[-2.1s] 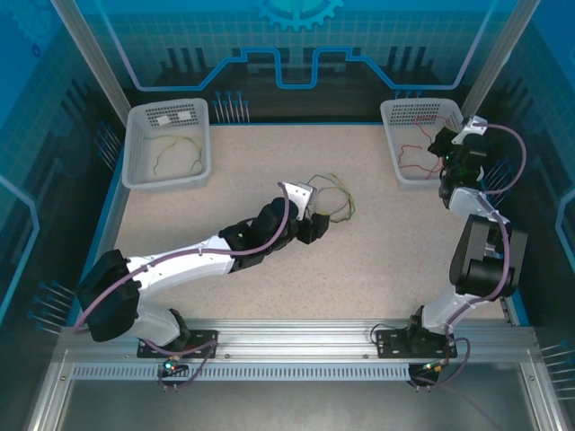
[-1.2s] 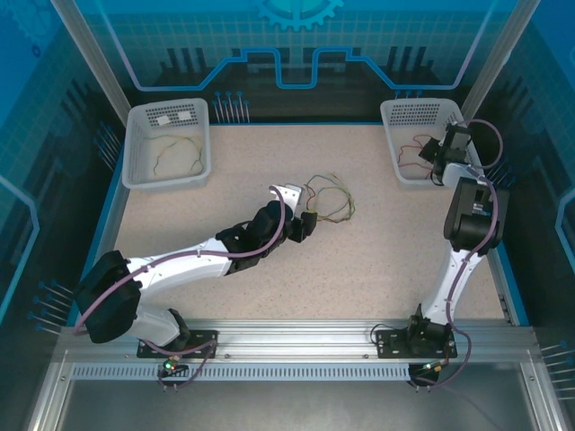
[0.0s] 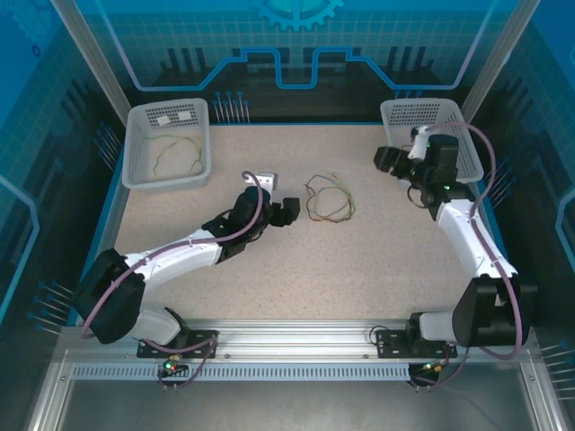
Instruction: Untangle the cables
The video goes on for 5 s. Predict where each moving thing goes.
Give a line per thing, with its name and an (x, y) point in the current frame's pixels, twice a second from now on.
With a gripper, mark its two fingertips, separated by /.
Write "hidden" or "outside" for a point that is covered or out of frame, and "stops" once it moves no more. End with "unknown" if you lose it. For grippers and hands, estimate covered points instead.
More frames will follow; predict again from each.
red cable: (330, 200) (325, 198) (319, 196) (309, 200) (296, 213) (291, 220) (288, 221) (289, 223) (288, 223) (286, 222) (284, 221)
yellow-green cable: (332, 198) (325, 197) (317, 195) (306, 199) (295, 210) (290, 218) (288, 219) (289, 219) (283, 219) stops
robot's left gripper: (269, 198)/(294, 201) (261, 197)/(286, 198) (265, 198)/(290, 202) (284, 199)/(308, 210) (246, 185)/(268, 186) (253, 194)/(275, 200) (269, 207)/(275, 209) (272, 204)/(272, 204) (270, 201)/(271, 201) stops
robot's right gripper: (379, 153)/(399, 158) (340, 200)/(357, 201) (337, 207)/(338, 207) (315, 205)/(315, 205) (320, 217)/(320, 217) (319, 220)/(319, 220) (315, 220)/(315, 220) (316, 219)/(316, 219) (328, 213)/(337, 207) (326, 203)/(340, 195) (311, 218)/(323, 215)

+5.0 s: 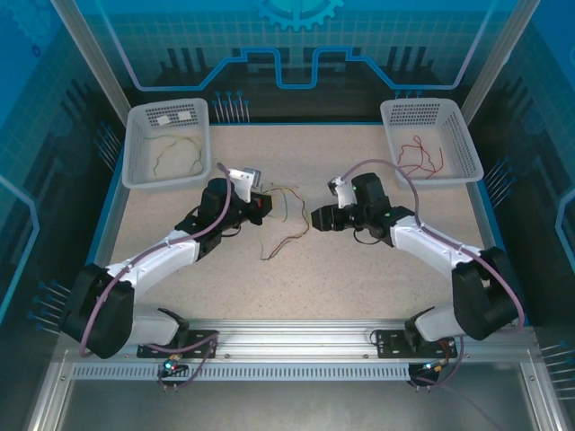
red cable: (284, 221) (286, 221) (282, 221) (281, 223) (281, 222) (280, 222) (278, 221) (280, 215) (284, 207) (305, 210) (315, 213)
yellow-green cable: (279, 216) (282, 216) (277, 217) (275, 220) (274, 219) (273, 218) (272, 218) (273, 217) (275, 215) (286, 215) (295, 213)
robot's left gripper: (272, 198)/(272, 198) (270, 196)/(270, 196) (265, 200)/(265, 200) (264, 202)/(264, 202) (264, 201)/(264, 201) (263, 201)/(264, 201) (263, 201)/(263, 201) (244, 202)/(244, 202) (232, 203)/(232, 203) (214, 203)/(215, 203) (198, 204)/(199, 204)
robot's right gripper: (311, 218)/(323, 215) (303, 228)/(313, 228) (286, 232)/(295, 232) (280, 246)/(288, 246) (278, 244)/(285, 244) (276, 244)/(283, 244) (279, 242)/(279, 242) (289, 227)/(289, 227) (321, 222)/(321, 222) (348, 219)/(348, 219) (361, 215)/(361, 215)

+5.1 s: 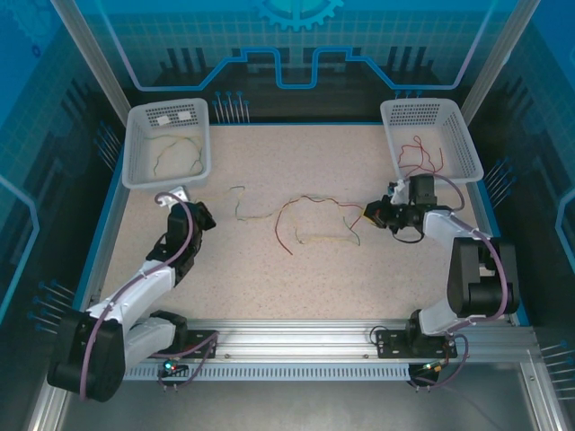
red cable: (316, 214) (334, 212) (351, 211) (368, 209) (381, 206) (397, 190) (391, 180) (350, 185) (330, 206) (318, 227) (309, 228)
yellow-green cable: (296, 213) (299, 208) (302, 203) (305, 198) (294, 197) (274, 205) (265, 214) (274, 221) stops
robot's left gripper: (197, 205)/(197, 205) (194, 208)/(194, 208) (192, 209)/(193, 209) (176, 210)/(176, 210) (158, 218)/(159, 218) (156, 220)/(157, 220) (200, 196)/(201, 196) (181, 200)/(181, 200) (180, 207)/(181, 206) stops
robot's right gripper: (362, 214)/(362, 214) (367, 213)/(367, 213) (390, 210)/(390, 210) (433, 214)/(433, 214) (451, 213)/(451, 213) (479, 206)/(479, 206) (401, 188)/(401, 188) (368, 174)/(368, 174) (375, 192)/(375, 192) (359, 218)/(359, 218) (336, 218)/(350, 220)

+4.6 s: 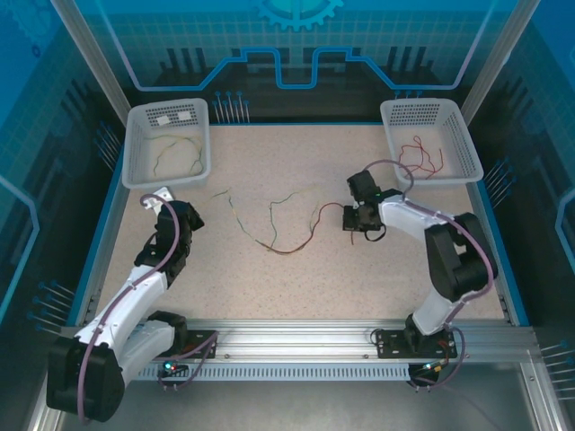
red cable: (311, 231) (308, 227) (304, 227) (302, 227) (299, 227) (301, 226) (310, 223) (322, 215) (376, 181) (432, 153) (424, 151)
robot's right gripper: (353, 224)/(353, 224) (333, 216)/(348, 218) (318, 217)/(336, 219) (316, 215)/(334, 219) (305, 216)/(324, 219) (309, 218)/(315, 218) (326, 220)/(326, 220) (357, 206)/(357, 206) (411, 168)/(411, 168) (460, 126)/(460, 126) (475, 83)/(475, 83)

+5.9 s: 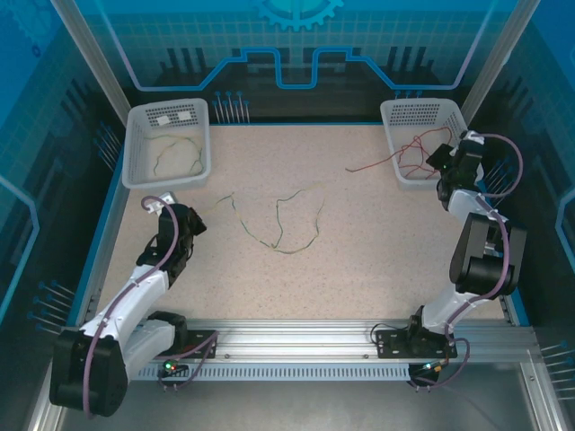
red cable: (411, 147) (419, 152) (425, 157) stops
yellow-green cable: (273, 218) (276, 219) (282, 220) (294, 223) (298, 224) (307, 228) (309, 253) (314, 270) (308, 246) (303, 233) (304, 236)
robot's left gripper: (188, 214)/(188, 213) (189, 213)/(189, 213) (198, 205)/(199, 205) (212, 200)/(213, 200) (218, 201)/(219, 201) (228, 203)/(228, 203) (278, 210)/(279, 210) (280, 209)/(280, 209) (232, 196)/(232, 195) (232, 196)/(232, 196) (235, 199)/(235, 199)
robot's right gripper: (443, 149)/(443, 149) (487, 159)/(487, 159) (428, 130)/(428, 130) (402, 150)/(424, 160) (406, 134)/(434, 146) (350, 205)/(370, 216) (303, 212)/(320, 222) (293, 208)/(308, 216) (342, 175)/(364, 182) (298, 222)/(320, 232) (262, 239)/(281, 242)

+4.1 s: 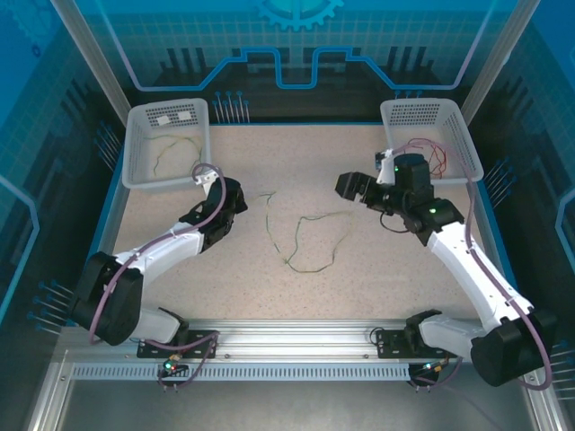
yellow-green cable: (301, 233) (304, 233) (304, 236) (299, 219) (294, 202) (310, 184) (330, 182) (335, 182) (324, 178) (310, 173) (274, 154)
robot's left gripper: (229, 194)/(230, 194) (233, 196)/(233, 196) (235, 200)/(236, 200) (235, 205)/(235, 205) (292, 210)/(292, 210) (301, 211)/(305, 213) (266, 203)/(277, 211) (283, 192)/(305, 213) (306, 192)/(319, 207) (306, 196)/(306, 196) (268, 174)/(269, 174)
robot's right gripper: (337, 183)/(359, 191) (293, 225)/(314, 234) (260, 240)/(274, 242) (271, 224)/(271, 224) (266, 208)/(266, 208) (280, 181)/(280, 181) (304, 170)/(304, 170) (298, 177)/(298, 177) (288, 179)/(288, 179) (284, 182)/(292, 183) (301, 192)/(318, 188)

